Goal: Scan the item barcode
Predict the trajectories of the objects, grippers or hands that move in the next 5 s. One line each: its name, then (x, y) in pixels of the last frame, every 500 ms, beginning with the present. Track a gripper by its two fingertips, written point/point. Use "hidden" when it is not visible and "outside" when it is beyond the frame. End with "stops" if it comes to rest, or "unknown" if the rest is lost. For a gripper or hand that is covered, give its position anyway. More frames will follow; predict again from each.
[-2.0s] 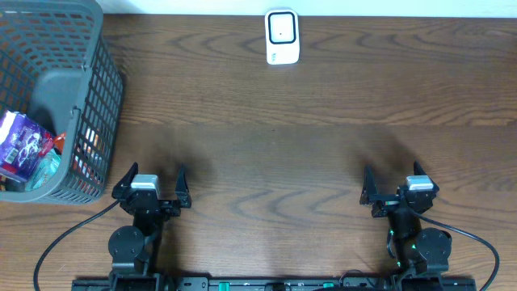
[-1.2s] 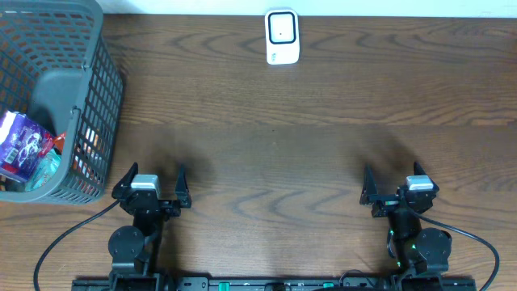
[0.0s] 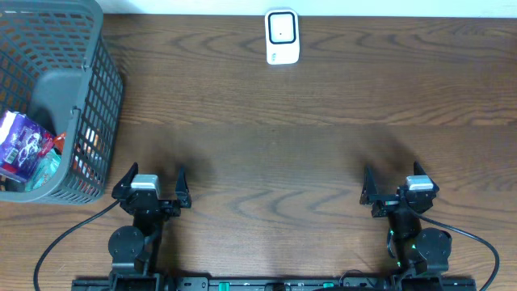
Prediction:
robot's left gripper: (139, 163)/(182, 166) (139, 163)/(182, 166) (139, 163)/(182, 166) (139, 163)/(182, 166) (140, 163)/(183, 166) (178, 158)/(213, 192) (88, 68)/(146, 74) outside/(37, 29) outside/(35, 65) outside/(13, 96) (1, 130)/(43, 117)

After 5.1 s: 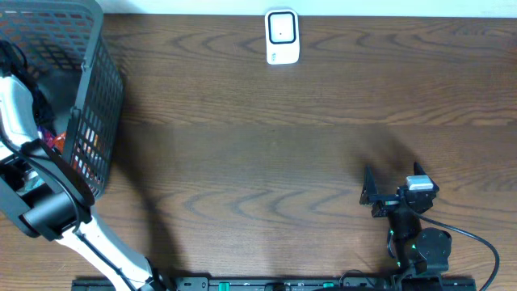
purple packet: (22, 146) (23, 145) hidden (188, 41) (288, 107) (281, 107) stops
robot's left gripper: (11, 131)/(38, 123) (10, 113)/(15, 112) outside (198, 43)/(203, 40) (283, 89)/(287, 88) (280, 101)/(311, 82) outside outside (14, 165)/(47, 135) (33, 178)/(61, 160) (43, 177)/(72, 156)

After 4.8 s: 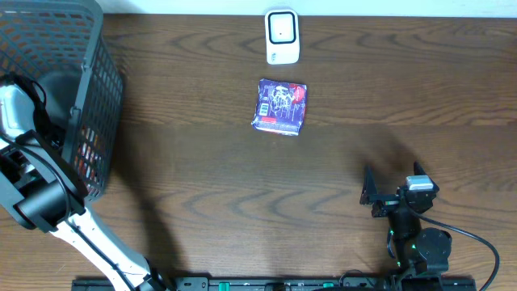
teal packet: (44, 171) (44, 171) (51, 162) (51, 162) (51, 162) (51, 162) hidden (44, 133) (43, 49) (159, 70) (233, 95)
robot's left gripper: (42, 178)/(72, 156) (60, 168)/(61, 167) (17, 76)/(17, 75) outside/(4, 76) (27, 157)/(63, 136) (42, 164)/(75, 155) (51, 161)/(55, 160) (38, 129)/(42, 128) (11, 1)/outside (205, 36)/(209, 34) (229, 81)/(233, 80)

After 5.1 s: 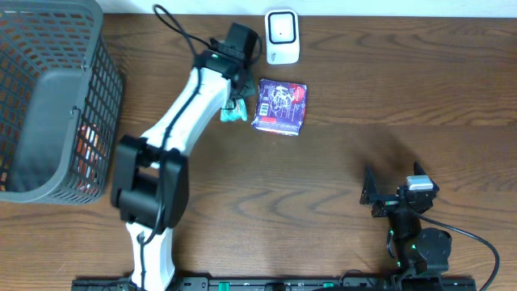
teal packet: (234, 102) (253, 114) (251, 118) stops
small orange pack: (87, 141) (87, 141) (87, 141) (87, 141) (87, 141) (87, 141) (87, 142) (87, 145) (74, 121) (58, 35) (142, 22)
robot's left gripper: (231, 88)/(235, 88) (254, 98)/(265, 97) (248, 82)/(267, 82) (71, 22)/(124, 10) outside/(17, 69) (48, 139)/(75, 107) (70, 160)/(97, 134) (85, 156)/(96, 148) (79, 136)/(81, 134) (16, 40)/(18, 38) (169, 31)/(172, 30)

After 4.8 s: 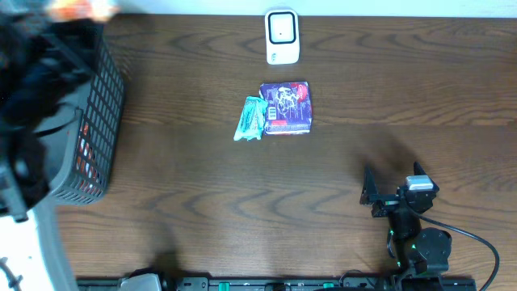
small orange pack: (81, 8) (233, 43) (221, 73) (212, 97) stops
red snack bar: (85, 158) (85, 158) (85, 158) (85, 158) hidden (85, 158) (83, 158) (80, 158) (60, 112) (46, 56) (142, 40)
robot's left gripper: (88, 25)/(91, 23) (228, 57)/(231, 56) (230, 97)/(234, 97) (215, 94)/(242, 94) (44, 51)/(80, 31) outside/(12, 85) (50, 159)/(78, 138) (80, 167)/(88, 163) (67, 126)/(69, 125) outside/(0, 31) (174, 28)/(176, 27)

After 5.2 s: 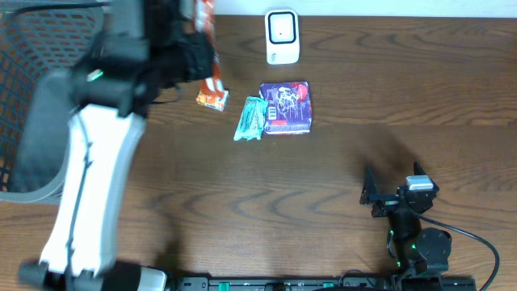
red snack bar: (209, 44) (233, 112) (235, 107) stops
robot's left gripper: (214, 56)/(216, 56) (221, 99)/(231, 99) (204, 106)/(241, 107) (179, 103)/(221, 101) (129, 106)/(178, 96) stops
robot's right gripper: (367, 166)/(412, 162) (367, 166)/(412, 162) (367, 166)/(412, 162) (367, 166)/(412, 162) (367, 166)/(412, 162) (357, 169)/(396, 162) (353, 190)/(367, 163) (356, 138)/(393, 129) (333, 102)/(366, 103) (302, 98)/(322, 100) (302, 112)/(302, 112)

